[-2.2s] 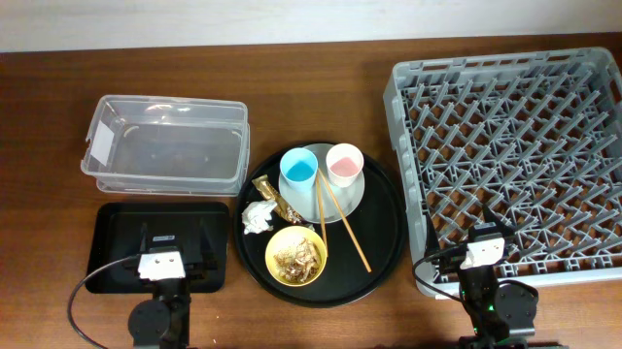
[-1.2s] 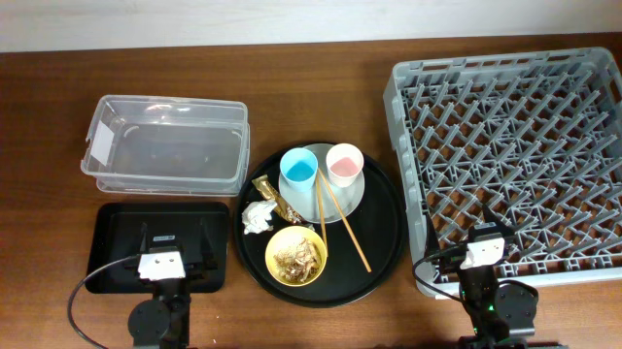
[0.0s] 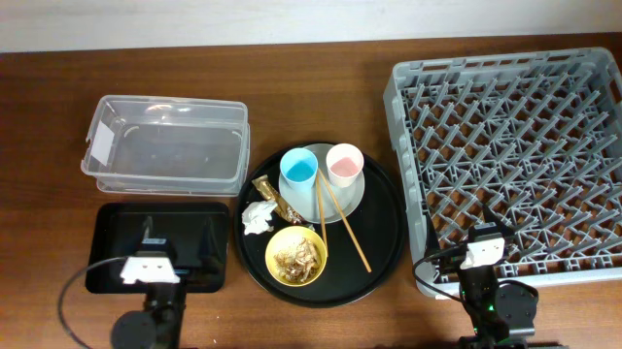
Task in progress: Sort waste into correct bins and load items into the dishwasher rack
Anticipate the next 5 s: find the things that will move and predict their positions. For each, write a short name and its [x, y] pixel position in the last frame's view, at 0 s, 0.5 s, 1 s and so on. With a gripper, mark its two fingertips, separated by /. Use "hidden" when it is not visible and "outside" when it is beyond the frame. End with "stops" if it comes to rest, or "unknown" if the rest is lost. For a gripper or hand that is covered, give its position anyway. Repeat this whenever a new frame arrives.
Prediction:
yellow bowl: [296, 256] [296, 256] [296, 256] [296, 256] [296, 256] [296, 256] [296, 255] [294, 254] [237, 223] [169, 224] [171, 215]
food scraps: [297, 261] [297, 261] [297, 261] [297, 261] [297, 261] [297, 261] [297, 260] [295, 259] [236, 230] [158, 242] [158, 252]
robot's left gripper: [150, 216]/[206, 215] [200, 201]/[223, 200] [285, 245]/[297, 247] [310, 258]/[325, 262] [310, 247]/[325, 251] [319, 249]/[328, 251] [322, 253]/[327, 254] [320, 258]/[320, 258] [264, 222]/[264, 222] [175, 218]/[175, 218] [166, 208]/[166, 208]

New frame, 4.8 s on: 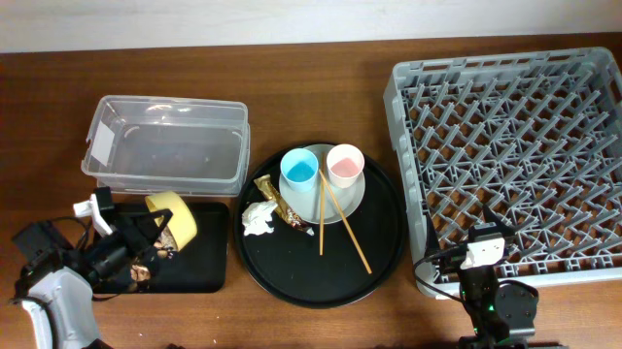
yellow bowl: [172, 220] [169, 208] [154, 206] [139, 203] [182, 221] [240, 245] [286, 264] stops
robot's left gripper: [170, 213]/[170, 213] [164, 205]/[164, 205] [136, 206]/[136, 206] [128, 203]/[128, 203] [144, 198]/[144, 198] [303, 256]/[303, 256] [301, 269]/[321, 274] [238, 208]/[260, 207] [246, 207]/[266, 206] [255, 218]/[255, 218] [219, 158]/[219, 158]

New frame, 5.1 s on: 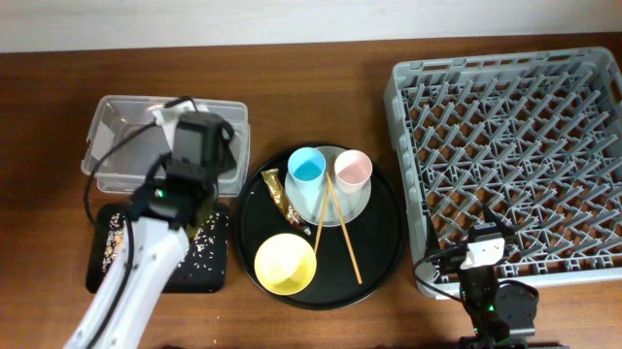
gold snack wrapper: [285, 202] [285, 202] [285, 202] [284, 202] [282, 204] [264, 198] [225, 181] [186, 165] [166, 161] [158, 166] [158, 166]
blue cup: [307, 169] [307, 169] [307, 169] [314, 173] [334, 178] [348, 174] [345, 174] stops
pink cup: [352, 172] [352, 172] [352, 172] [356, 179] [365, 198] [369, 212] stops
gray plate: [328, 186] [328, 186] [328, 186] [331, 195] [331, 206] stops
wooden chopstick: [322, 216] [322, 216] [322, 216] [324, 225] [332, 240] stops
wooden chopstick: [344, 228] [344, 228] [344, 228] [343, 235] [351, 253] [366, 264] stops
robot's left gripper: [199, 141]/[199, 141] [186, 147]/[204, 139] [279, 206]/[291, 205] [283, 210]/[297, 209] [289, 200]/[289, 200] [282, 207]/[285, 207] [276, 197]/[276, 197] [183, 124]/[184, 123] [168, 133]/[188, 122] [309, 165]/[332, 168] [313, 164]/[336, 167]

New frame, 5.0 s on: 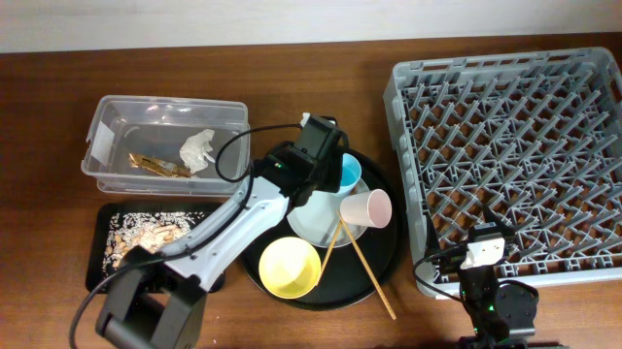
blue cup: [342, 174] [341, 175] [321, 141] [301, 125] [320, 150] [346, 169] [358, 178] [363, 182] [370, 174] [391, 158] [434, 135]
robot's left gripper: [313, 163]/[336, 166] [323, 173]/[329, 173] [312, 128]/[312, 128] [278, 124]/[278, 124] [309, 144]/[309, 144] [339, 164]/[339, 164] [350, 172]/[350, 172] [351, 171]/[351, 171] [349, 184]/[349, 185] [302, 146]/[318, 151] [280, 147]/[315, 150]
robot's right gripper: [429, 216]/[481, 206] [429, 216]/[481, 206] [430, 216]/[481, 206] [399, 238]/[441, 212] [395, 233]/[416, 191] [385, 201]/[385, 168] [370, 204]/[368, 178] [370, 206]/[368, 176] [361, 199]/[360, 173] [364, 169]/[378, 159] [441, 140]/[467, 143]

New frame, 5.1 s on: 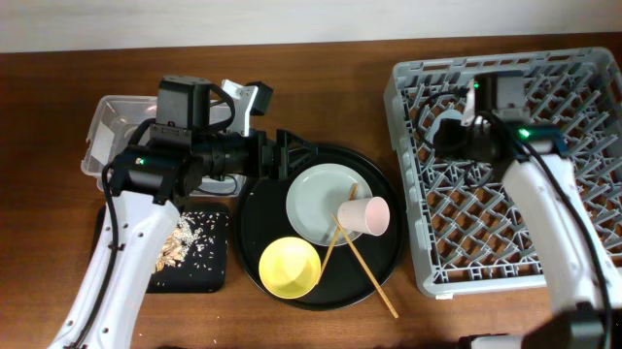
blue cup: [448, 129] [432, 163] [432, 163] [432, 163] [432, 163] [432, 163] [432, 163] [432, 163] [432, 163] [432, 163] hidden
pink cup: [363, 216] [363, 216] [363, 216] [363, 216] [362, 216] [357, 214] [354, 214] [343, 161] [338, 133] [346, 145] [356, 149]
robot's left gripper: [280, 147]/[315, 150] [280, 147]/[315, 150] [293, 156]/[317, 159] [351, 203]/[376, 210] [341, 196]/[355, 199] [333, 206]/[346, 210] [333, 210]/[342, 213] [343, 173]/[343, 173] [306, 116]/[306, 116] [354, 146]/[354, 146] [353, 143]/[353, 143]
robot's right gripper: [439, 139]/[464, 142] [422, 153]/[468, 157] [452, 155]/[509, 161] [452, 155]/[509, 161] [451, 155]/[508, 161] [451, 155]/[508, 161] [451, 155]/[508, 161] [451, 155]/[508, 161] [380, 158]/[401, 133] [364, 190]/[359, 148] [353, 169]/[356, 140]

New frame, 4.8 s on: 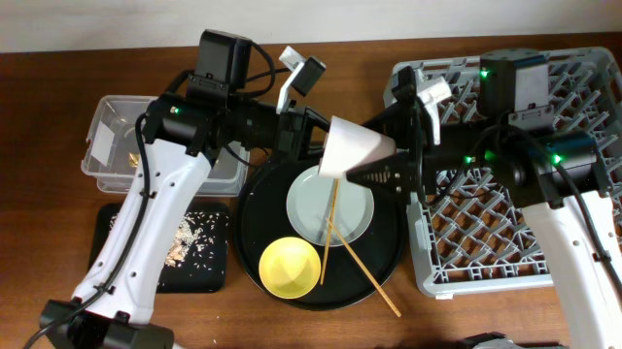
pink cup: [356, 149] [357, 147] [384, 148] [435, 172] [444, 186] [452, 201] [456, 206] stops
robot's left gripper: [354, 145]/[354, 145] [354, 141]/[354, 141] [331, 120]/[347, 133] [270, 121]/[306, 130] [269, 124]/[305, 133] [268, 124]/[304, 133] [223, 125]/[260, 124] [193, 126]/[243, 125] [146, 120]/[195, 106] [134, 124]/[183, 107] [134, 124]/[183, 107]
robot's right gripper: [350, 174]/[352, 135] [353, 174]/[358, 146] [363, 155]/[373, 135] [449, 210]/[477, 213] [450, 208]/[477, 212] [437, 209]/[481, 217] [449, 186]/[492, 192] [458, 196]/[458, 196] [453, 194]/[462, 196] [357, 258]/[378, 243] [359, 275]/[370, 267]

